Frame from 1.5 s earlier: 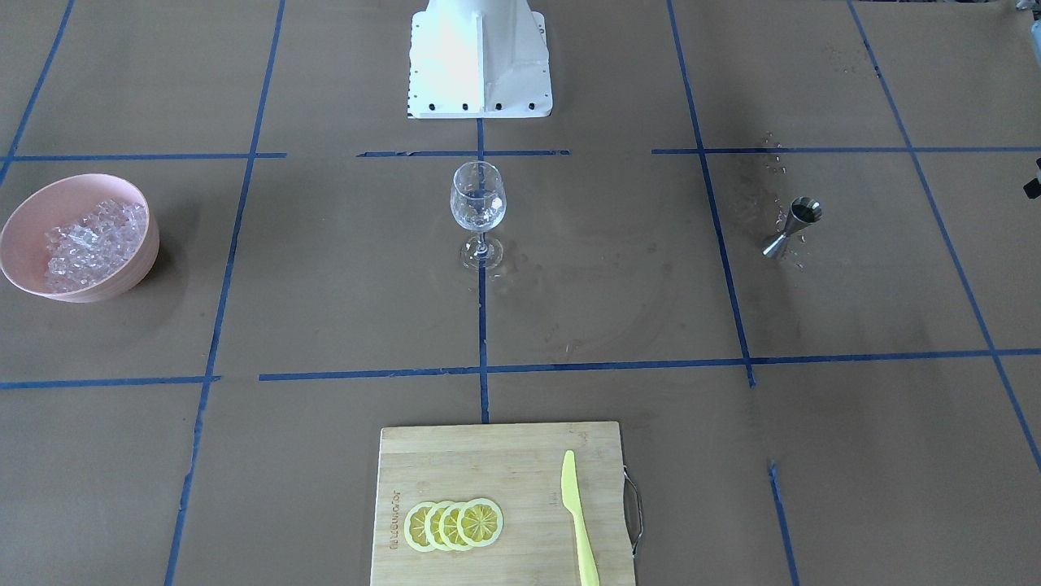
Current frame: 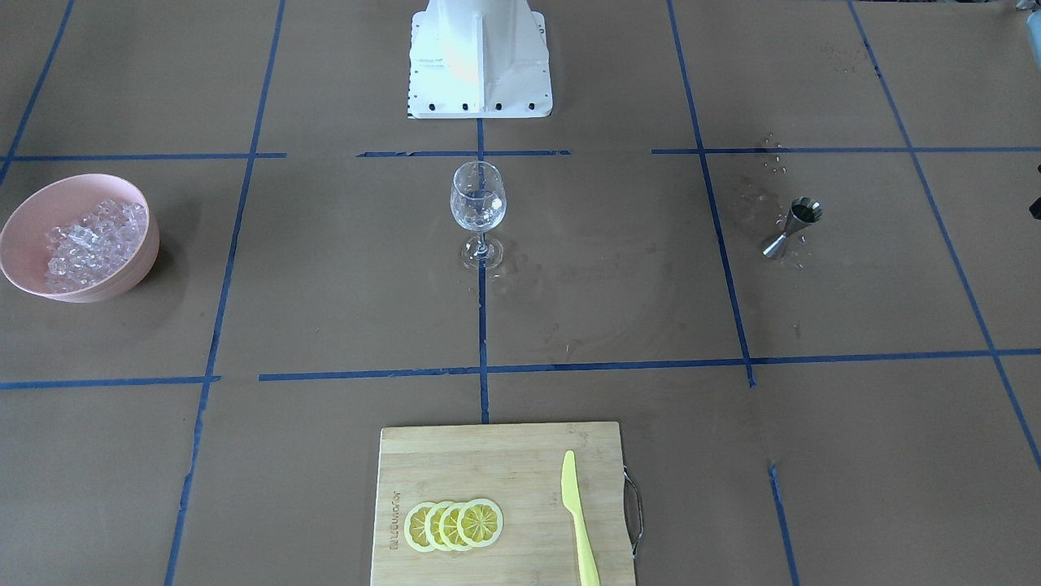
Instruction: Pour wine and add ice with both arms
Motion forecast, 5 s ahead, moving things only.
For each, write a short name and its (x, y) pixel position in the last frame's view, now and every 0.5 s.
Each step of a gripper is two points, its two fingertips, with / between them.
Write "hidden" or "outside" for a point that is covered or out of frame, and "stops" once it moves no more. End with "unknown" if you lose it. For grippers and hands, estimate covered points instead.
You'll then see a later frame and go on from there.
robot's left gripper: outside outside/(980, 239) (959, 248)/(894, 228) (914, 231)/(854, 215) (867, 226)/(812, 212) (842, 220)/(788, 208) (830, 218)/(777, 208) (825, 228)/(771, 222) (830, 236)/(775, 234) (819, 244)/(771, 244) (809, 250)/(781, 249)

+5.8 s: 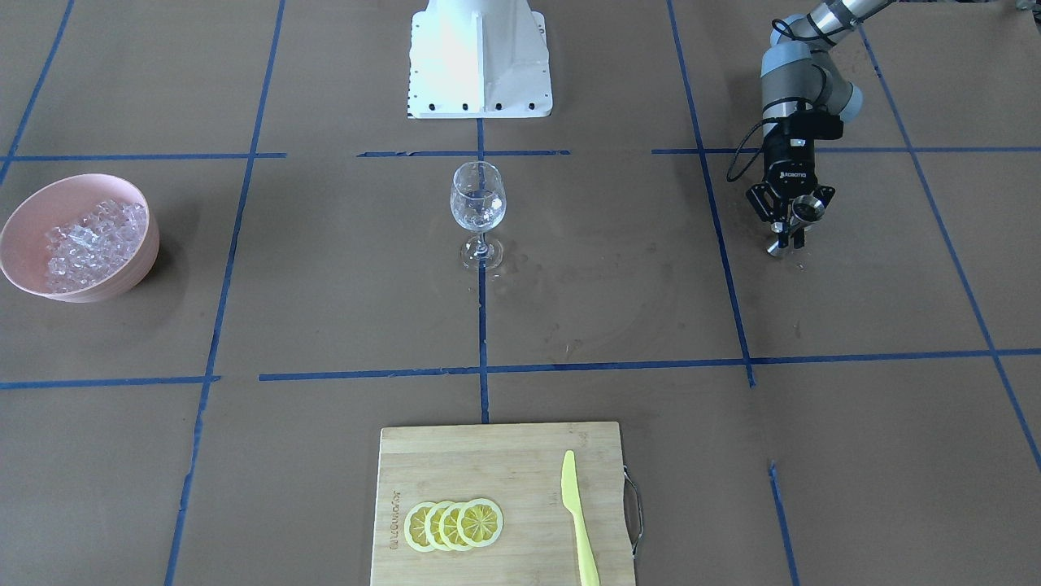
steel jigger: (795, 225) (732, 206) (668, 187) (626, 175) (592, 165) (557, 155) (537, 161) (529, 166) (530, 172) (531, 177) (533, 179)
robot's left gripper: (798, 249)/(786, 248) (762, 229)/(749, 227) (677, 213)/(663, 209) (621, 212)/(607, 208) (594, 197)/(579, 193) (562, 188)/(549, 184) (539, 192)/(528, 190) (536, 194)/(527, 192) (535, 199)/(528, 198) (538, 204)/(533, 202) (541, 208)/(539, 206)

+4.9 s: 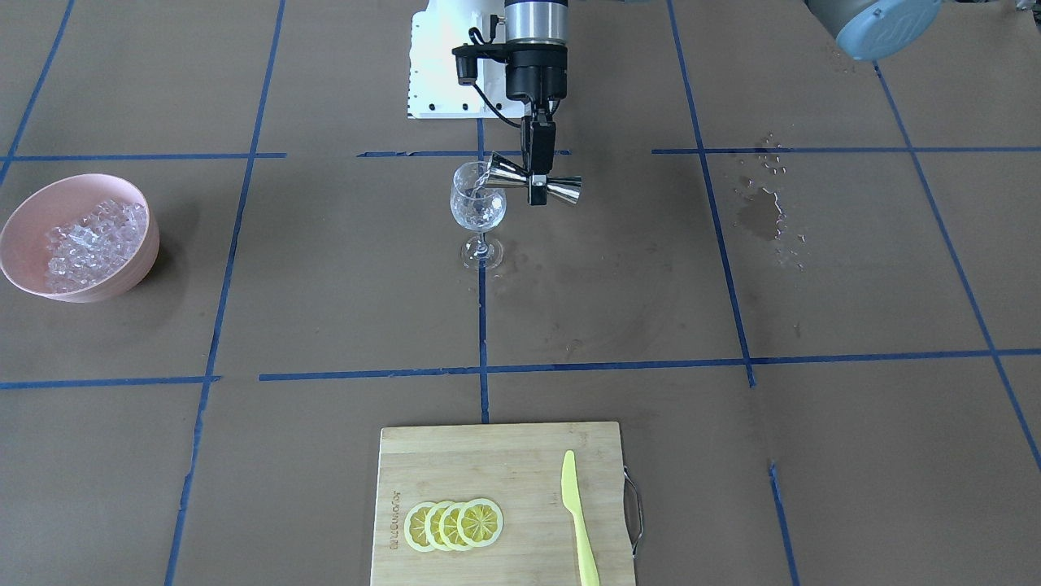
steel jigger: (534, 179) (533, 179) (537, 178) (555, 173) (622, 180) (725, 194) (820, 208) (781, 218) (759, 224) stops
robot's left gripper: (540, 207)/(537, 205) (541, 208)/(542, 207) (540, 207)/(539, 205) (552, 199)/(543, 198) (615, 209)/(602, 206) (744, 226)/(730, 223) (827, 237)/(813, 235) (761, 253)/(748, 250) stops

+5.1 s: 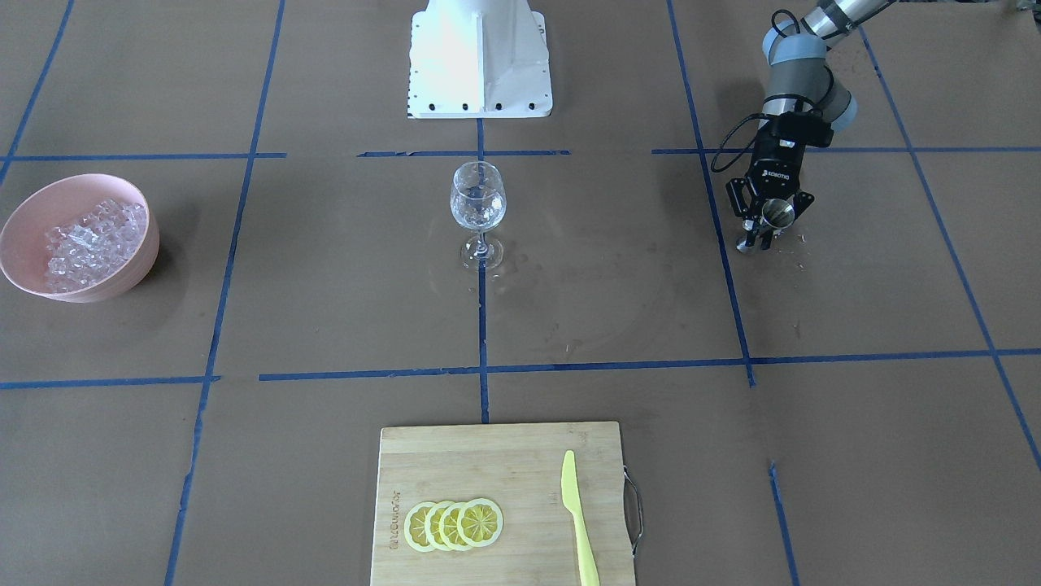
robot's left gripper: (764, 250)/(751, 248) (766, 250)/(753, 247) (785, 249)/(745, 240) (805, 226)/(752, 210) (846, 197)/(794, 178) (923, 197)/(867, 179) (994, 194)/(937, 173) (1009, 188)/(954, 169) (1010, 188)/(955, 169) (1014, 186)/(958, 168) (1027, 184)/(971, 165)
robot's right gripper: outside outside outside outside outside outside (36, 219)/outside (90, 235)/(28, 230) (79, 237)/(24, 228) (80, 237)/(33, 229) (73, 239)/(55, 237)

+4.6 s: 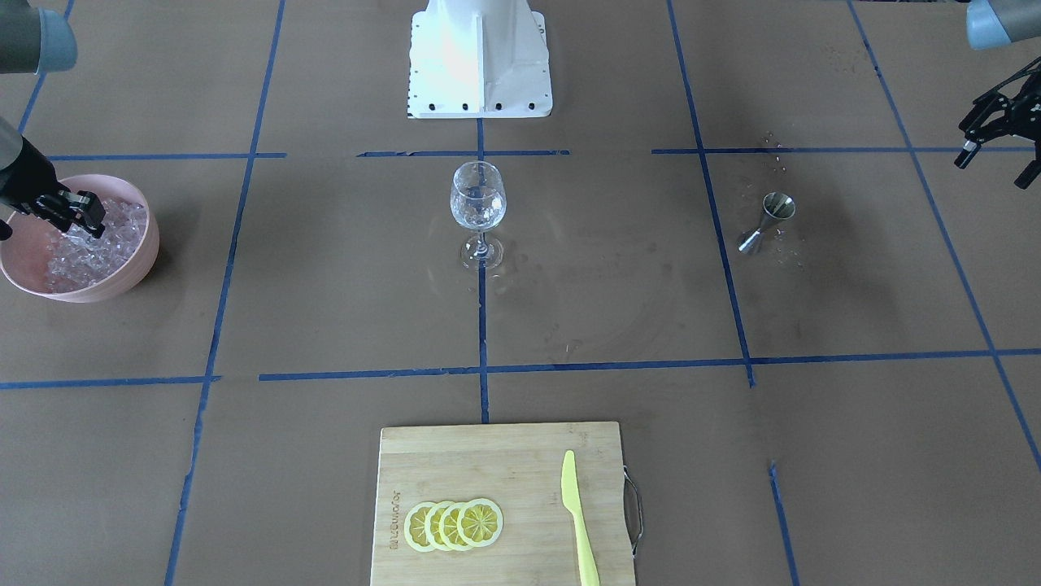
clear ice cube: (96, 231) (96, 231) (182, 215) (281, 196) (361, 186) (403, 193) (446, 200) (478, 206) stops
robot's left gripper: (1018, 186)/(962, 167) (1028, 183)/(972, 164) (1029, 182)/(972, 163) (1028, 182)/(971, 161) (1029, 182)/(972, 162) (1031, 181)/(973, 160) (1031, 181)/(974, 160) (1032, 180)/(974, 159) (1036, 180)/(978, 160) outside/(984, 174) outside/(1006, 213)
robot's right gripper: (76, 238)/(43, 232) (76, 239)/(58, 237) (90, 224)/(71, 224) (204, 213)/(186, 214) (416, 177)/(400, 179) (481, 176)/(463, 178) (487, 172)/(470, 173) (498, 170)/(467, 171) (438, 171)/(381, 171) (183, 230)/(118, 231) outside

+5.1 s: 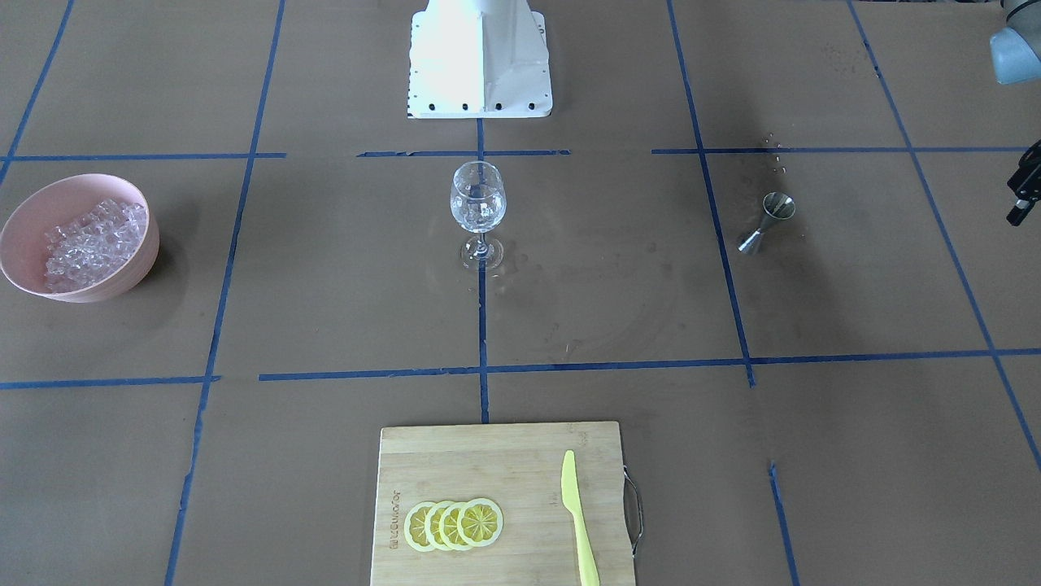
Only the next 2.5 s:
robot's left gripper: outside/(1014, 220) outside outside outside outside outside

